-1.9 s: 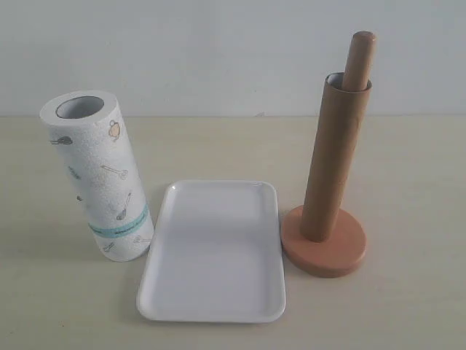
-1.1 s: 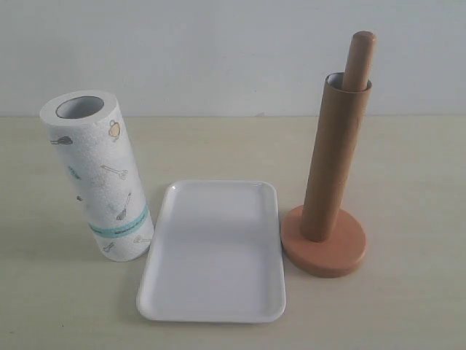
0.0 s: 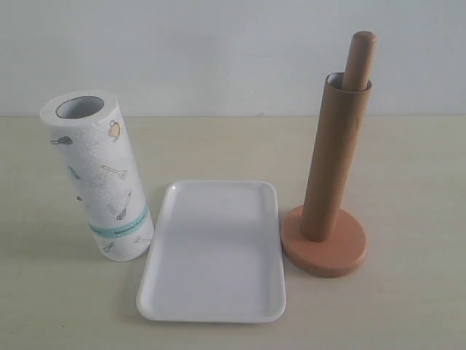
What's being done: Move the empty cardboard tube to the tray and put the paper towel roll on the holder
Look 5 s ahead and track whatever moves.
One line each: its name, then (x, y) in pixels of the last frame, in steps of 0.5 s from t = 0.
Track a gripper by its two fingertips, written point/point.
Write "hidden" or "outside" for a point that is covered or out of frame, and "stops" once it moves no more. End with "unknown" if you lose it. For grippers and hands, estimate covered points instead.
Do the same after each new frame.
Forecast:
brown cardboard tube: (333, 158) (333, 158) (333, 158) (333, 158) (333, 158) (333, 158) (333, 158) (336, 153) (363, 90) hidden (323, 26)
robot's right gripper: outside outside outside (382, 175)/(382, 175) (384, 181)/(404, 177) (338, 170)/(397, 152) (304, 146)/(359, 127) (318, 117)/(356, 108) (343, 47)/(388, 37) outside outside

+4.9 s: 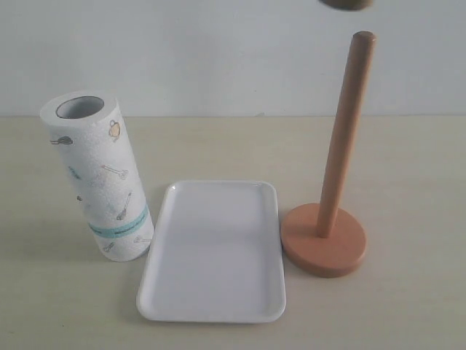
brown cardboard tube: (347, 3) (228, 117) (232, 188) (234, 249) (227, 248) (221, 251) (204, 264) (174, 269) (163, 270) stops
robot's right gripper: outside (173, 55)/(223, 28) (174, 140)/(217, 139) (203, 179)/(239, 183) (200, 177)/(233, 182) (199, 174)/(234, 180) (193, 173)/(240, 183) (215, 175)/(215, 175) (170, 182)/(170, 182) (263, 308)/(264, 308) (306, 259)/(306, 258)

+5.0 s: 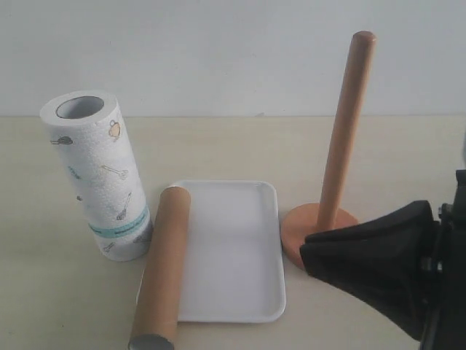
robot's right gripper: (306, 259)/(306, 258) (302, 245)/(302, 245) (302, 245)/(302, 245) (328, 215)/(328, 215) outside outside outside outside stops

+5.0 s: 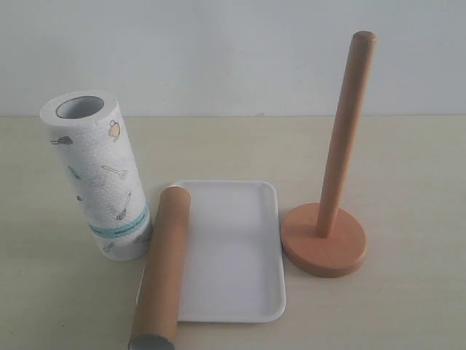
white patterned paper towel roll: (100, 176) (100, 176) (100, 176) (100, 176) (100, 176) (100, 176) (102, 174) (103, 169) (84, 146) (57, 75) (97, 22)
robot's left gripper: outside outside (44, 173)/(50, 176) (24, 172)/(86, 192) (24, 140)/(90, 172) (57, 152)/(115, 178) (82, 127)/(134, 149) (108, 121)/(143, 142) (78, 78)/(120, 97) outside outside

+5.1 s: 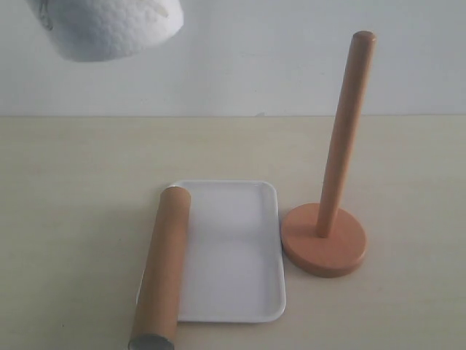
brown cardboard tube: (163, 270) (163, 270) (163, 270) (163, 270) (163, 270) (151, 272) stops
white patterned paper towel roll: (102, 15) (277, 3) (333, 6) (345, 15) (350, 29) (334, 56) (349, 76) (330, 110) (319, 148) (322, 162) (321, 165)
white rectangular tray: (214, 252) (214, 252) (214, 252) (214, 252) (214, 252) (203, 253) stops
wooden paper towel holder: (333, 179) (333, 179) (333, 178) (332, 178) (329, 177) (315, 165) (320, 164) (317, 171) (315, 178) stops
robot's left gripper: outside outside outside outside outside outside outside (326, 47)/(377, 63) (324, 97)/(369, 118) (321, 95)/(377, 118) (326, 52)/(389, 89)

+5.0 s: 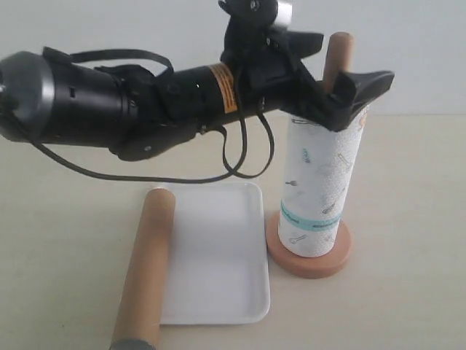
robot's left gripper: (326, 43)/(391, 80) outside outside outside outside outside outside outside outside stops

